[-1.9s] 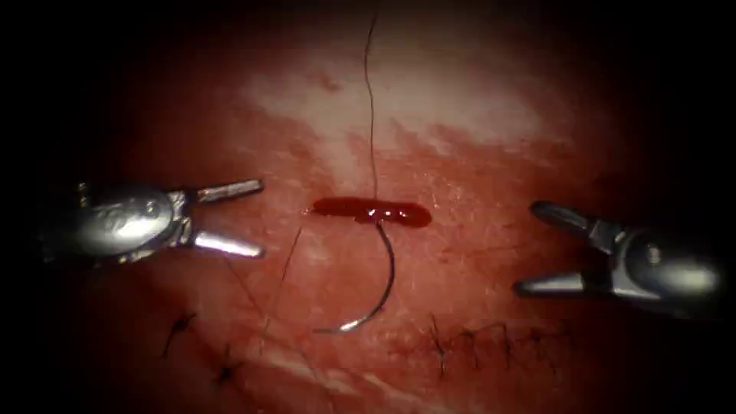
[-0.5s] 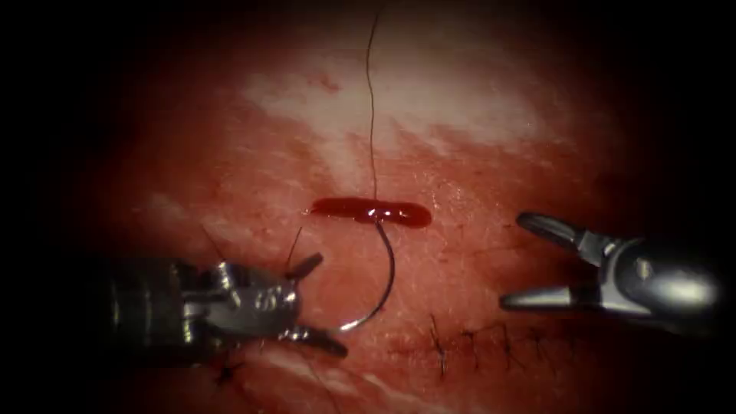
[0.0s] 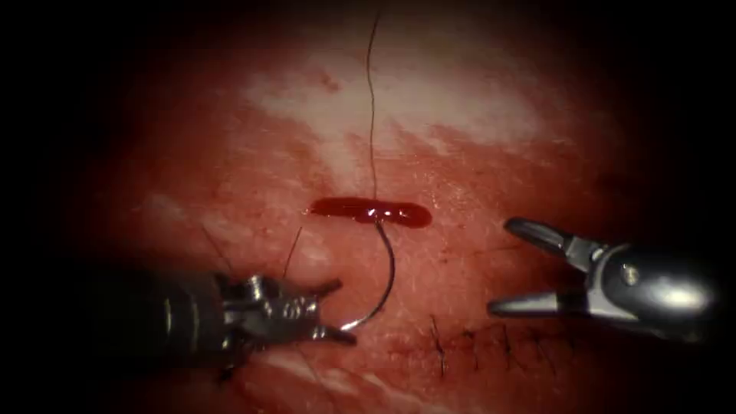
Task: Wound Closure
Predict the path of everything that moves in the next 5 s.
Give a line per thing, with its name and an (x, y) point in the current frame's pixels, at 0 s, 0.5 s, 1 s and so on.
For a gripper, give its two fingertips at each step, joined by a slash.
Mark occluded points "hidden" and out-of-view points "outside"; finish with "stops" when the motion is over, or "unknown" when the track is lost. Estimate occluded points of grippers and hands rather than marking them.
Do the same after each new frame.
curved suture needle with thread: (375, 291) (374, 291) (373, 276) (385, 266) (399, 268) (405, 271) (409, 273) (409, 272) (399, 276) (390, 287) (373, 295)
left gripper: (340, 283)/(355, 342) (344, 286)/(357, 342) (339, 303)/(342, 323) (342, 294)/(344, 309) (352, 294)/(354, 310) (357, 297)/(359, 312) (361, 298)/(363, 313) (366, 284)/(370, 318) (373, 233)/(384, 356) (383, 232)/(388, 352) (394, 262)/(395, 355)
right gripper: (506, 224)/(488, 308) (505, 225)/(486, 309) (495, 235)/(477, 305) (484, 235)/(470, 292) (465, 223)/(451, 276) (440, 223)/(421, 277) (415, 231)/(397, 277) (404, 247)/(402, 263) (419, 238)/(417, 258) (410, 255)/(411, 279) (389, 277)/(392, 301)

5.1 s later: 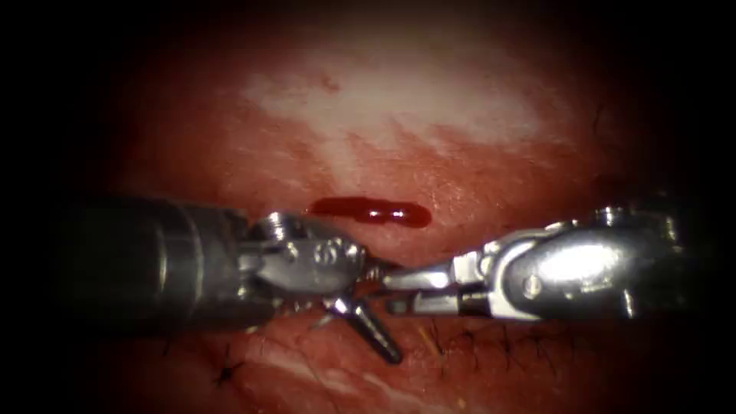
curved suture needle with thread: (368, 296) (361, 301) (373, 286) (395, 269) (402, 266) (417, 264) (436, 262) (453, 241) (443, 209) (417, 183) (400, 169)
left gripper: (397, 274)/(398, 360) (393, 307)/(395, 344) (410, 299)/(411, 313) (433, 267)/(432, 279) (433, 256)/(432, 273) (405, 224)/(421, 289) (371, 186)/(407, 309) (380, 239)/(383, 255) (377, 260)/(377, 269) (371, 281)/(371, 288) (366, 294)/(366, 302)
right gripper: (384, 281)/(386, 305) (376, 287)/(380, 311) (384, 248)/(382, 325) (420, 199)/(391, 290) (440, 174)/(400, 258) (446, 178)/(417, 237) (449, 189)/(435, 219) (464, 169)/(455, 191) (451, 139)/(442, 160) (415, 114)/(407, 135) (394, 105)/(386, 124)

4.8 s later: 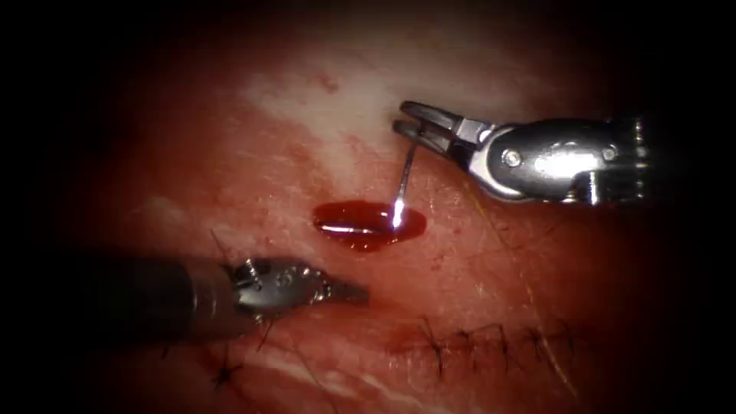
curved suture needle with thread: (406, 173) (391, 163) (373, 162) (380, 160) (385, 159) (384, 160) (357, 176) (348, 182) (345, 183) (342, 184) (335, 187)
left gripper: (368, 292)/(368, 300) (363, 298)/(363, 305) (351, 270)/(351, 279) (361, 266)/(361, 274) (366, 265)/(366, 272) (363, 268)/(363, 276) (351, 281)/(351, 289) (348, 291)/(348, 299) stops
right gripper: (403, 107)/(393, 127) (382, 101)/(375, 121) (359, 107)/(353, 127) (369, 102)/(363, 121) (374, 99)/(369, 118) (372, 100)/(367, 118) (339, 118)/(335, 138) (327, 126)/(324, 144) (324, 128)/(321, 147) (320, 131)/(317, 149) (313, 138)/(312, 154)

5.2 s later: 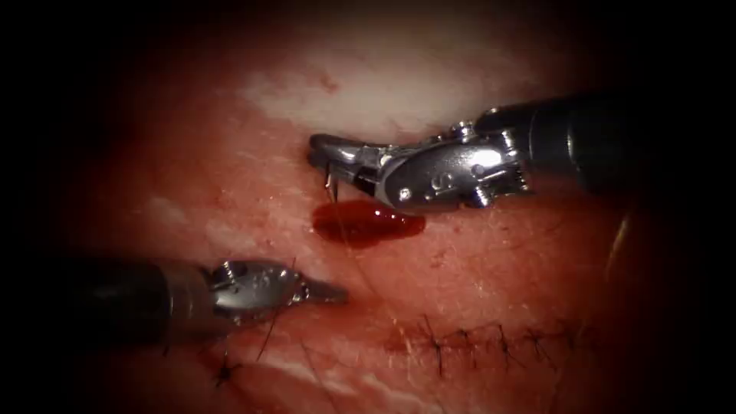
curved suture needle with thread: (332, 187) (335, 193) (336, 222) (342, 250) (351, 258) (344, 242) (346, 214) (350, 206) (347, 211) (344, 216) (347, 205)
left gripper: (347, 292)/(347, 300) (346, 292)/(346, 300) (344, 282)/(344, 290) (343, 278)/(343, 286) (342, 277)/(342, 285) (348, 272)/(348, 280) (355, 261)/(355, 269) (356, 257)/(356, 265) (353, 257)/(353, 265) (350, 257)/(350, 265) (347, 258)/(347, 266)
right gripper: (311, 140)/(309, 156) (316, 148)/(316, 163) (319, 185)/(318, 200) (326, 219)/(325, 234) (336, 230)/(336, 243) (329, 210)/(328, 225) (329, 180)/(328, 195) (331, 170)/(331, 186) (328, 175)/(327, 190) (325, 180)/(324, 195) (328, 164)/(327, 181)

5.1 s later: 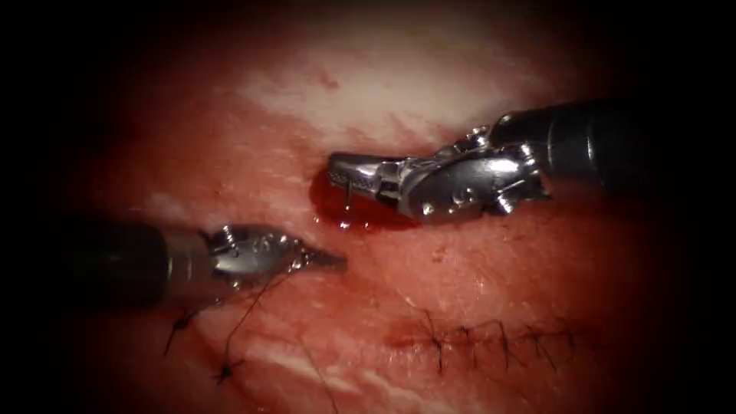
curved suture needle with thread: (348, 200) (347, 180) (344, 181) (341, 176) (337, 181) (331, 193) (333, 224) (336, 231) stops
left gripper: (346, 259)/(346, 267) (346, 260)/(346, 268) (345, 261)/(345, 269) (346, 261)/(346, 269) (345, 261)/(345, 270) (343, 261)/(343, 270) (334, 257)/(334, 266) (325, 247)/(325, 269) (329, 238)/(327, 276) (350, 234)/(344, 280) (351, 241)/(345, 285)
right gripper: (330, 159)/(329, 176) (339, 132)/(337, 150) (335, 127)/(333, 144) (331, 116)/(329, 131) (322, 124)/(320, 137) (309, 144)/(307, 158) (321, 179)/(314, 198) (377, 162)/(365, 194) (424, 138)/(408, 178) (417, 137)/(400, 177) (414, 139)/(398, 179)

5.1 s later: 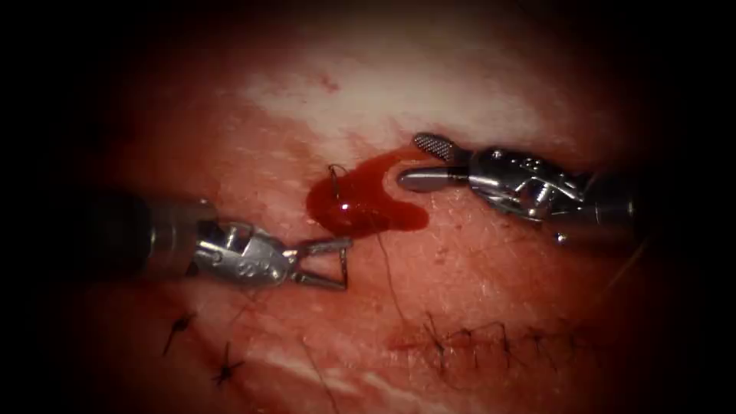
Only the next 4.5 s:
curved suture needle with thread: (339, 228) (337, 230) (335, 232) (339, 251) (331, 221) (336, 205) (351, 221) (356, 229) (360, 234) (369, 232)
left gripper: (351, 243)/(345, 286) (355, 251)/(351, 284) (358, 260)/(357, 282) (365, 295)/(363, 313) (364, 276)/(363, 295) (374, 263)/(373, 282) (387, 280)/(386, 300) (393, 289)/(392, 308) (396, 294)/(395, 313) (399, 290)/(397, 309)
right gripper: (414, 139)/(398, 179) (410, 141)/(394, 181) (405, 143)/(389, 183) (404, 144)/(386, 183) (407, 170)/(391, 204) (393, 197)/(385, 224) (364, 209)/(353, 232) (344, 213)/(334, 232) (332, 213)/(328, 225) (338, 210)/(336, 220)

